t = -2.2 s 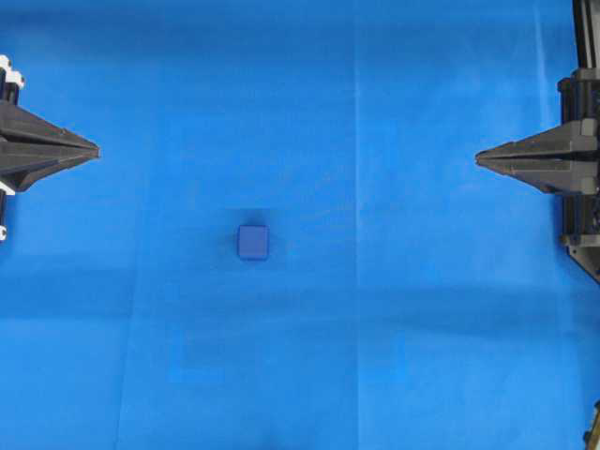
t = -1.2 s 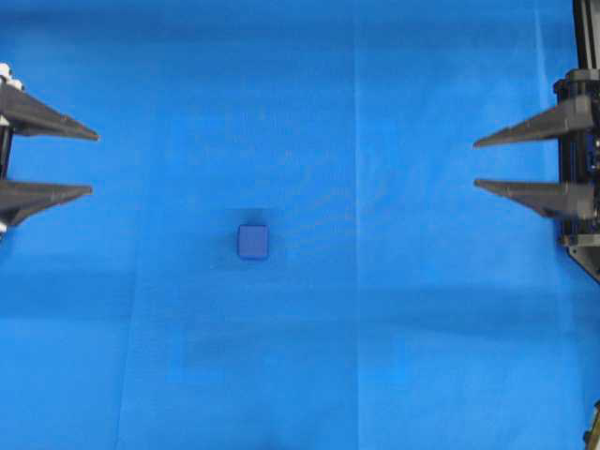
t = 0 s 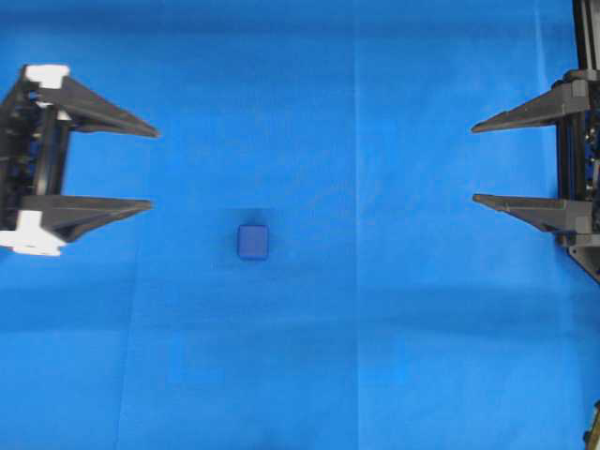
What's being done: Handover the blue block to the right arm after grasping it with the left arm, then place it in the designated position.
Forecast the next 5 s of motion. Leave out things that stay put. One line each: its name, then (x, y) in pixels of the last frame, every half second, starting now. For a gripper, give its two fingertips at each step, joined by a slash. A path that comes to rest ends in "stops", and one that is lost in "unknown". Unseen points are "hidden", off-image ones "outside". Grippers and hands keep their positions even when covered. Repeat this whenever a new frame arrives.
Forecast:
robot's left gripper: (159, 125)/(145, 213) (249, 139)/(240, 225) (266, 150)/(259, 234) (272, 169)/(266, 251) (268, 189)/(264, 267) (267, 190)/(263, 268) (266, 190)/(263, 268) (266, 193)/(262, 271) (265, 193)/(262, 271) (265, 213)/(263, 281) (265, 224)/(264, 286)
robot's right gripper: (487, 207)/(479, 120) (487, 207)/(479, 120) (488, 207)/(480, 120) (486, 208)/(478, 121) (486, 207)/(479, 120) (486, 206)/(479, 119) (486, 207)/(478, 119) (486, 207)/(478, 119) (486, 207)/(478, 119) (479, 209)/(472, 123) (474, 210)/(467, 125)

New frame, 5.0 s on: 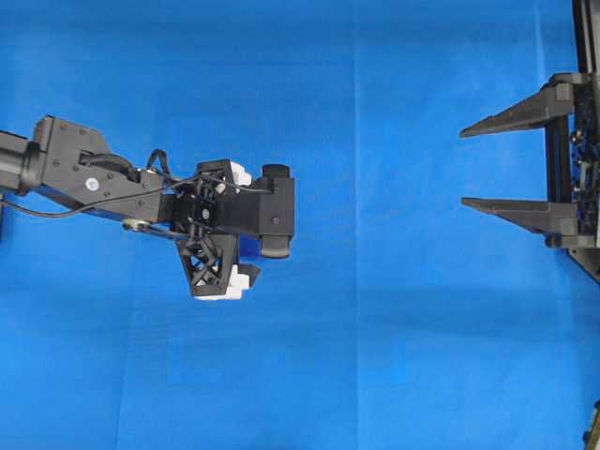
blue block: (252, 242) (252, 242) (252, 242) (250, 242) (246, 239) (239, 228) (233, 216) (229, 212) (229, 211) (229, 211) (237, 206)
robot's left gripper: (265, 224)/(264, 286) (264, 230)/(263, 290) (261, 243)/(260, 276) (259, 242)/(259, 275) (250, 240)/(250, 273) (247, 227)/(246, 265) (244, 208)/(242, 250) (242, 202)/(240, 246) (242, 202)/(239, 246) (242, 201)/(239, 245) (257, 202)/(254, 246)

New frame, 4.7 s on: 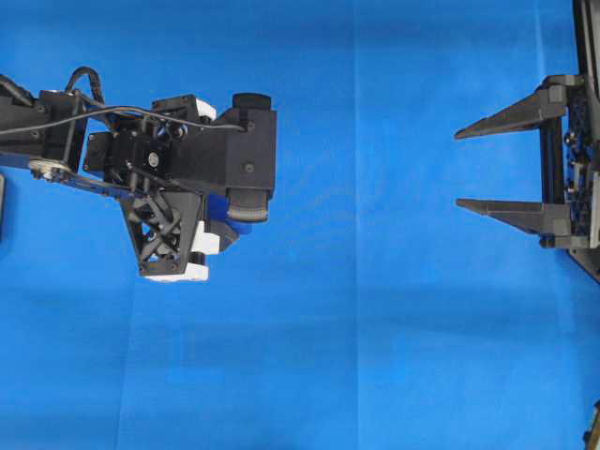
blue block: (229, 211) (241, 203) (242, 188) (231, 179) (231, 176) (231, 173) stops
robot's left gripper: (243, 201)/(241, 245) (266, 198)/(263, 243) (259, 168)/(253, 219) (252, 162)/(245, 213) (251, 159)/(245, 211) (252, 155)/(245, 207) stops
robot's right gripper: (468, 212)/(461, 127) (468, 212)/(461, 127) (468, 211)/(461, 127) (468, 212)/(461, 127) (476, 206)/(472, 113) (485, 199)/(494, 113) (487, 214)/(513, 160) (487, 227)/(514, 181) (487, 227)/(513, 181) (486, 227)/(512, 181) (478, 227)/(500, 181)

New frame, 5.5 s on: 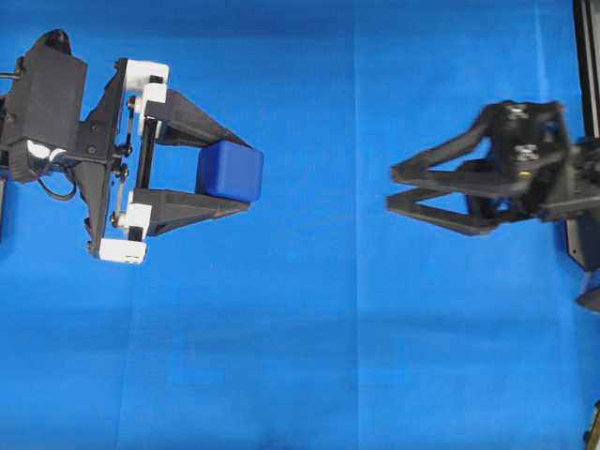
blue block: (230, 172) (229, 172) (228, 172) (227, 172) (226, 175) (226, 177) (237, 178) (285, 171) (333, 163) (346, 156) (353, 147)
robot's left gripper: (250, 154)/(243, 205) (249, 154)/(243, 206) (248, 154)/(242, 206) (248, 154)/(242, 206) (246, 154)/(240, 206) (247, 148)/(239, 215) (246, 135)/(236, 226) (225, 132)/(214, 222) (213, 125)/(201, 217) stops
robot's right gripper: (401, 228)/(404, 182) (295, 228)/(278, 182) (227, 205)/(195, 159) (220, 197)/(196, 162) (217, 198)/(199, 171) (218, 198)/(199, 171) (223, 197)/(205, 171) (304, 184)/(292, 154) (330, 177)/(321, 140) (330, 193)/(323, 140) (337, 178)/(336, 125)

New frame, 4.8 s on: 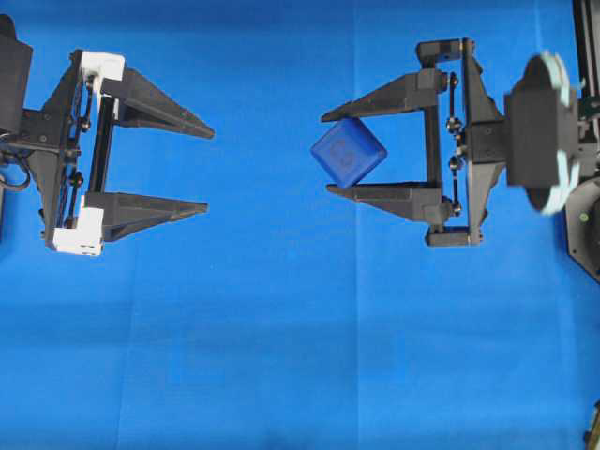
blue block: (349, 152) (358, 140) (358, 138) (359, 140) (364, 148) (378, 163) (382, 172) (354, 191) (306, 218) (268, 234) (257, 239)
robot's right gripper: (334, 186)/(330, 131) (341, 173)/(341, 120) (341, 171)/(342, 118) (341, 173)/(342, 120) (345, 183)/(346, 132) (365, 198)/(371, 152) (368, 200)/(374, 154) (340, 224)/(345, 181) (291, 244)/(295, 205) (261, 261)/(265, 227) (246, 272)/(249, 240)

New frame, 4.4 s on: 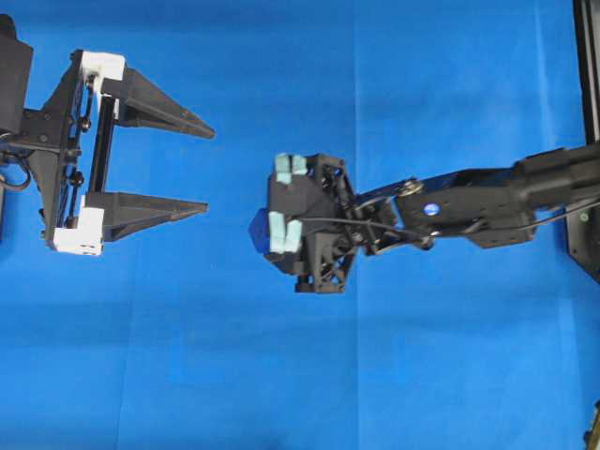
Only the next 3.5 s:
blue block: (270, 233) (259, 238) (248, 244) (258, 249) (273, 255) stops
robot's right gripper: (265, 259)/(269, 224) (248, 270)/(252, 238) (244, 274)/(247, 242) (244, 294)/(250, 237) (248, 286)/(255, 231) (258, 267)/(267, 206) (311, 230)/(323, 162) (383, 199)/(393, 125)

